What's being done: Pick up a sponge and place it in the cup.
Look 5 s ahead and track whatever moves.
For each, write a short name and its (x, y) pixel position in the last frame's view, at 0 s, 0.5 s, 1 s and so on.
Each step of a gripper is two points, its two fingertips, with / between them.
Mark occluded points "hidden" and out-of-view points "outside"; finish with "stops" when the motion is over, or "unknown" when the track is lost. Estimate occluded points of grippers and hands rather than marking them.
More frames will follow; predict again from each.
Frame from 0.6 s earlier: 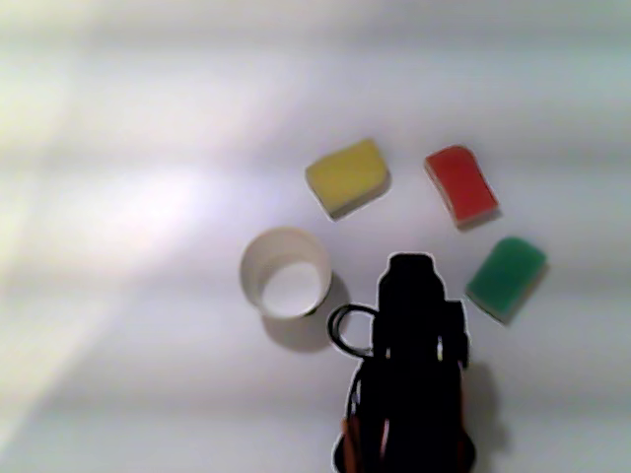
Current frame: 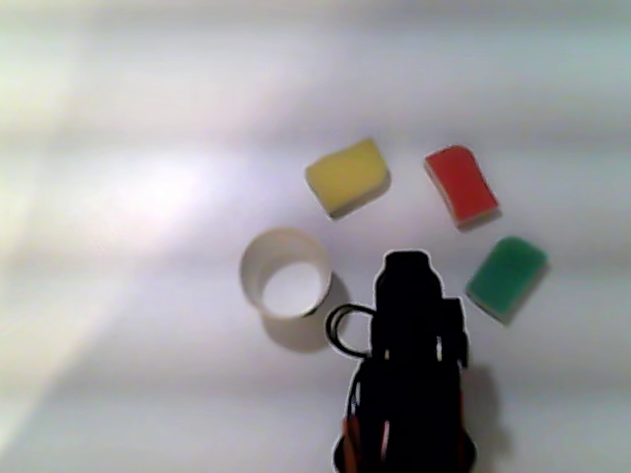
black robot gripper: (403, 268)/(411, 268) (413, 231)/(422, 231) (423, 194)/(432, 195) (433, 167)/(445, 167) (445, 176)/(468, 174) (444, 186)/(478, 173) (440, 195)/(485, 171) (441, 198)/(485, 172) (443, 198)/(481, 176) (446, 198)/(476, 181) (445, 196)/(471, 180)

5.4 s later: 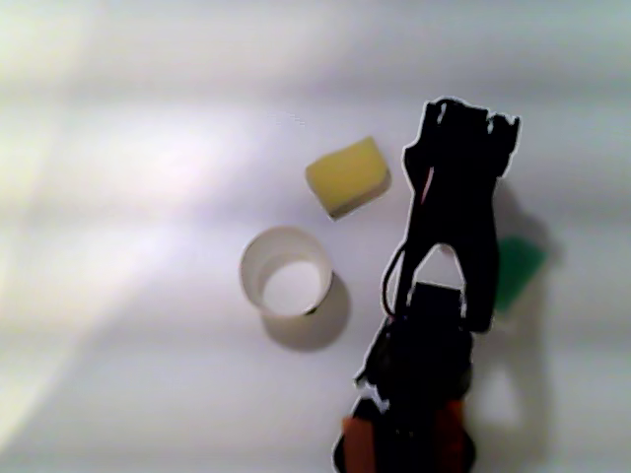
red sponge: hidden (335, 203) (292, 243) (272, 273) (286, 279) stops
black robot gripper: (441, 192)/(466, 177) (373, 207)/(372, 183) (306, 250)/(289, 225) (286, 274)/(260, 239) (299, 273)/(262, 216) (314, 244)/(282, 202) (378, 146)/(374, 137) (393, 174)/(390, 165) (409, 202)/(406, 194) (409, 238)/(403, 230) (402, 270)/(396, 263)

